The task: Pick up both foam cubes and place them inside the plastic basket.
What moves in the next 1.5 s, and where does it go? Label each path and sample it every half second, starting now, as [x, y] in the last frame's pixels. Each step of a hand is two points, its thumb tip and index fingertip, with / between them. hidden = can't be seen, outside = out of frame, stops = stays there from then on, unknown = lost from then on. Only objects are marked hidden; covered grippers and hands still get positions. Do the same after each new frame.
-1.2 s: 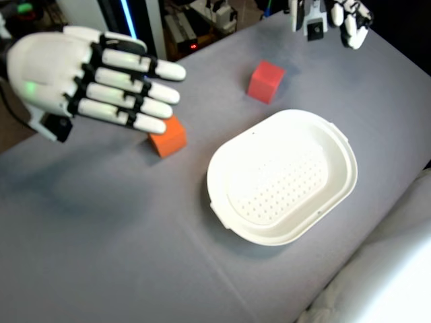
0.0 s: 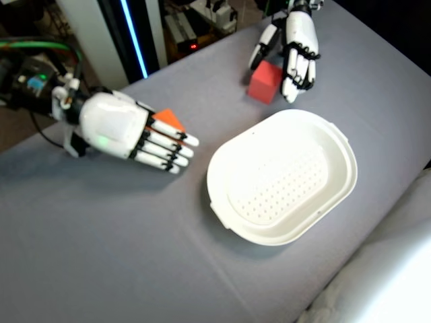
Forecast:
orange foam cube: [166, 129] [169, 120] [221, 127] [253, 159]
red foam cube: [266, 81] [266, 83] [298, 103] [288, 139]
left robot hand: [156, 115]/[199, 143] [158, 112]/[191, 132] [209, 117]/[249, 133] [236, 100]/[289, 141]
right robot hand: [252, 69]/[285, 95] [255, 72]/[269, 94] [284, 92]/[308, 112] [274, 98]/[335, 129]

